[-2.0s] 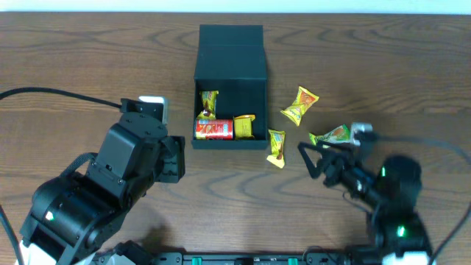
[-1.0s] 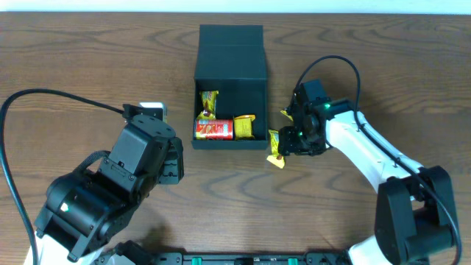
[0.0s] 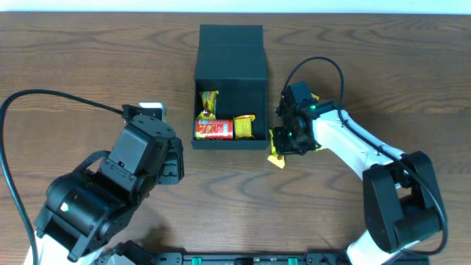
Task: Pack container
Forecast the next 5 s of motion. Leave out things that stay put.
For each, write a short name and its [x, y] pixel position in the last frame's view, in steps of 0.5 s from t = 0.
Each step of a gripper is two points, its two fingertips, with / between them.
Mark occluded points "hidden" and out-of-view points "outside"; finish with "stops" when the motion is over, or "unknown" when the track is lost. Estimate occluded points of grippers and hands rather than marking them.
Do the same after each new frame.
yellow candy packet: [277, 149] [280, 149] [261, 96] [232, 105] [220, 106] stops
robot's left gripper: [148, 147]/[178, 147] [147, 147]/[178, 146] [131, 144]/[178, 142] [100, 157]/[149, 150] [99, 162]/[148, 154] stops
robot's right gripper: [279, 150]/[283, 150] [284, 148]/[284, 148] [263, 97]/[263, 97] [227, 105]/[227, 105] [225, 107]/[225, 107] [226, 106]/[226, 106] [223, 107]/[228, 108] [213, 104]/[223, 104] [284, 72]/[298, 74] [304, 100]/[319, 104] [294, 108]/[307, 114]

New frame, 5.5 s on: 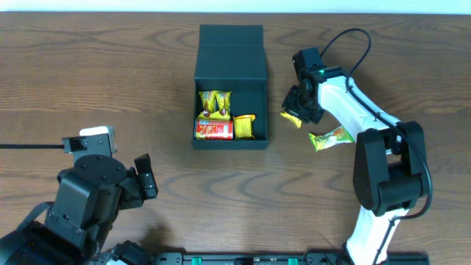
yellow-orange snack packet: [300, 105] [299, 106] [291, 110] [291, 110] [291, 110] [291, 103] [290, 97] [274, 98] [247, 104] [241, 104] [239, 103]
robot's right gripper: [295, 113]/[298, 115] [295, 116]/[295, 116] [298, 76]/[298, 76] [287, 91]/[303, 98] [285, 111]/[297, 116] [287, 113]/[294, 116] [290, 114]/[290, 114] [275, 69]/[275, 69] [243, 110]/[243, 110] stops

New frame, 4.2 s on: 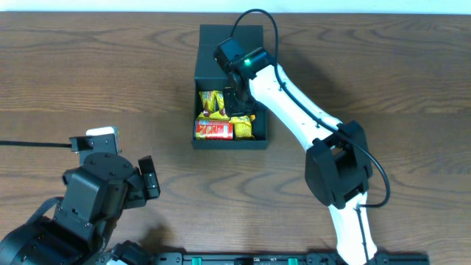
green snack packet: hidden hidden [331, 138] [331, 138] [331, 138] hidden hidden [331, 138] [330, 138] [330, 138] [325, 124]
robot's right gripper: [242, 113]/[242, 113] [241, 109]/[241, 109] [234, 108]/[247, 108] [243, 86]/[257, 85] [326, 93]/[342, 97] [321, 135]/[341, 143] [308, 145]/[323, 158] [325, 132]/[336, 145] [317, 134]/[328, 146] [326, 135]/[333, 144] [327, 139]/[327, 139]

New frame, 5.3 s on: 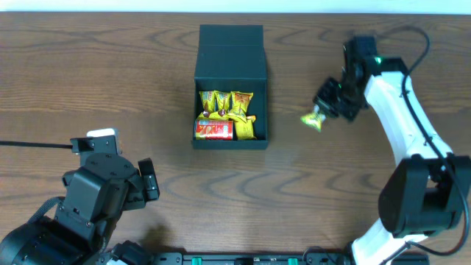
green snack packet: [321, 113] [280, 95] [264, 104] [254, 111] stops
robot's left gripper: [100, 169]/[149, 162] [100, 169]/[149, 162] [100, 169]/[149, 162] [100, 169]/[149, 162] [100, 169]/[148, 162] [100, 170]/[148, 163] [127, 137]/[129, 137] [161, 90]/[162, 90] [155, 81]/[155, 81] [160, 76]/[160, 76] [187, 60]/[187, 60]
robot's right gripper: [316, 106]/[316, 106] [261, 96]/[261, 96] [252, 107]/[252, 107] [253, 113]/[253, 113] [257, 112]/[257, 112] [246, 109]/[260, 110] [252, 52]/[252, 52] [319, 62]/[319, 62] [297, 69]/[297, 69] [282, 78]/[282, 78] [275, 66]/[275, 66]

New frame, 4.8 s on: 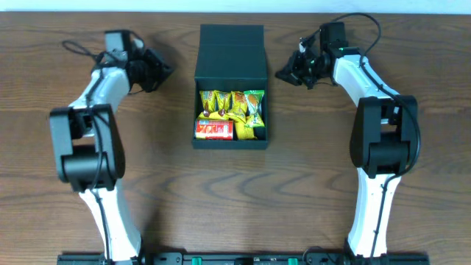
dark green box with hinged lid: [231, 88] [231, 88] [231, 87] [230, 84] [229, 80] [229, 78] [228, 75] stops
robot's left gripper: [173, 69]/[173, 68] [192, 66]/[192, 66] [189, 68]/[189, 67] [192, 66]/[193, 66] [189, 60]/[190, 59] [182, 48]/[183, 48] [188, 50]/[188, 49] [195, 41]/[195, 41] [190, 31]/[190, 31] [193, 34]/[193, 34] [194, 23]/[193, 23]
robot's right gripper: [277, 73]/[277, 73] [272, 64]/[272, 64] [262, 70]/[262, 70] [257, 58]/[257, 58] [255, 58]/[255, 58] [255, 58]/[255, 58] [253, 55]/[253, 55] [253, 55]/[253, 55] [252, 53]/[252, 53] [261, 42]/[261, 42] [265, 42]/[265, 42]

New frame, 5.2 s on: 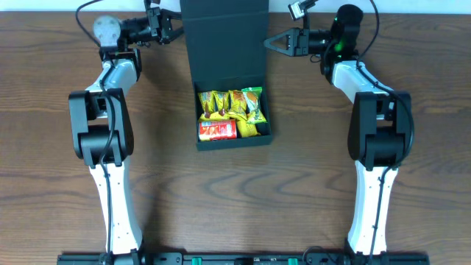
dark green box with hinged lid: [228, 71] [228, 72] [229, 74] [230, 88] [231, 96] [231, 105] [232, 113] stops
robot's left gripper: [195, 20]/[195, 20] [195, 24]/[195, 24] [197, 25]/[197, 24] [206, 27]/[206, 27] [207, 27]/[207, 27] [177, 23]/[177, 22] [169, 39]/[169, 38] [184, 58]/[185, 58] [158, 27]/[159, 27] [146, 49]/[147, 49] [110, 162]/[115, 163]
robot's right gripper: [265, 43]/[265, 43] [277, 29]/[277, 29] [299, 14]/[299, 14] [257, 30]/[257, 30] [245, 49]/[245, 49] [252, 35]/[252, 35] [259, 57]/[259, 57] [268, 66]/[268, 66] [293, 20]/[293, 20] [324, 37]/[324, 37] [346, 131]/[354, 128]

